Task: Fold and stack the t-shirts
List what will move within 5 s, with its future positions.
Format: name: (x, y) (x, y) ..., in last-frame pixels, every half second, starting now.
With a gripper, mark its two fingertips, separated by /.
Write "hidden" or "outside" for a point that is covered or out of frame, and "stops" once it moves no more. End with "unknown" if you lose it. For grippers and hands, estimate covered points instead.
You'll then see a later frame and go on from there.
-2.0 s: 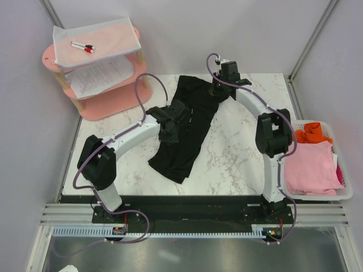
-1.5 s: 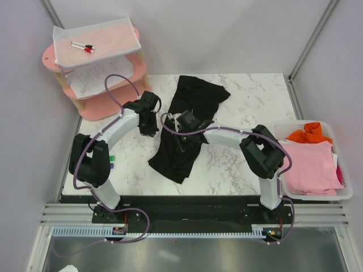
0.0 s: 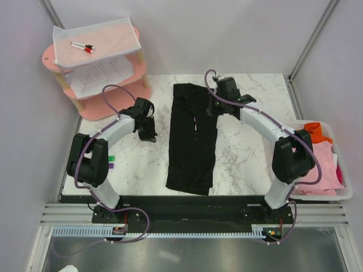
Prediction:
robot's left gripper: (155, 141)/(155, 141) (157, 142)/(157, 142) (164, 142)/(164, 142) (180, 153)/(192, 154) (185, 178)/(195, 180) (188, 185)/(196, 187) (193, 186)/(193, 186) (190, 186)/(190, 186) (181, 189)/(194, 191) (163, 171)/(180, 171) (161, 176)/(168, 175)
robot's right gripper: (207, 113)/(207, 113) (212, 100)/(212, 100) (212, 93)/(212, 93) (215, 95)/(215, 95) (217, 94)/(217, 94) (218, 95)/(218, 95) (218, 97)/(218, 97) (217, 103)/(217, 103) (214, 111)/(214, 111) (213, 128)/(219, 129) (206, 173)/(214, 175)

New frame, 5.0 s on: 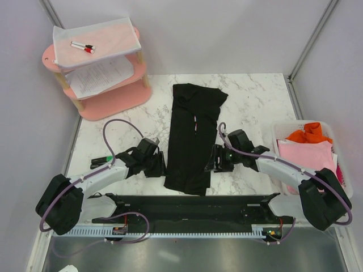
black t-shirt: (194, 138) (194, 138) (195, 138) (195, 132) (196, 125) (196, 121) (196, 119) (196, 115) stops
robot's left gripper: (160, 175)/(168, 174) (168, 180)/(170, 179) (178, 184)/(178, 184) (176, 183)/(176, 183) (185, 157)/(185, 157) (184, 139)/(184, 139) (183, 133)/(183, 133) (170, 126)/(185, 122) (167, 132)/(182, 129) (167, 135)/(182, 132) (167, 137)/(182, 134)
robot's right gripper: (205, 169)/(213, 171) (207, 184)/(216, 186) (202, 184)/(210, 187) (207, 187)/(207, 187) (201, 159)/(201, 159) (204, 140)/(204, 140) (206, 136)/(206, 136) (199, 112)/(212, 116) (199, 125)/(199, 125) (193, 139)/(193, 139) (186, 117)/(186, 117)

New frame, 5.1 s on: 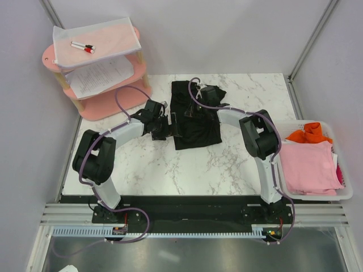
black t-shirt: (196, 114) (196, 114) (196, 114) (196, 115) (194, 127) (194, 130) (194, 120) (194, 117) (196, 113) stops
robot's left gripper: (167, 139)/(182, 135) (166, 143)/(180, 140) (173, 140)/(183, 137) (178, 141)/(179, 141) (174, 155)/(174, 155) (173, 154)/(173, 154) (177, 122)/(177, 122) (176, 108)/(176, 108) (170, 107)/(181, 101) (169, 99)/(181, 95) (184, 107)/(184, 107)
robot's right gripper: (186, 114)/(186, 114) (200, 104)/(200, 104) (217, 132)/(225, 135) (215, 141)/(218, 143) (214, 160)/(214, 160) (212, 154)/(212, 154) (213, 123)/(213, 123) (209, 105)/(209, 105) (211, 97)/(211, 97) (207, 90)/(220, 96) (203, 93)/(203, 93)

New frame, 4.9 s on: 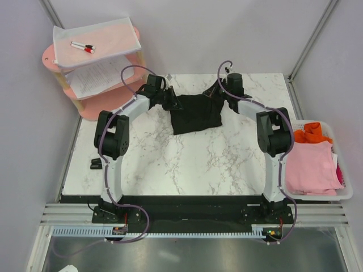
black t-shirt: (196, 113) (197, 112) (197, 112) (197, 112) (197, 112) (197, 112) (207, 109) (228, 107) (249, 106) (272, 105) (283, 104)
robot's left gripper: (183, 108)/(183, 108) (187, 106)/(187, 106) (184, 108)/(184, 108) (167, 108)/(167, 108) (156, 117)/(156, 117) (155, 122)/(155, 122) (149, 123)/(152, 122) (141, 125)/(158, 120) stops
robot's right gripper: (205, 93)/(205, 93) (207, 99)/(207, 99) (208, 98)/(208, 98) (187, 100)/(187, 100) (175, 113)/(175, 113) (173, 116)/(173, 116) (183, 113)/(183, 113) (205, 108)/(205, 108) (225, 109)/(225, 109) (249, 109)/(249, 109) (263, 111)/(263, 111)

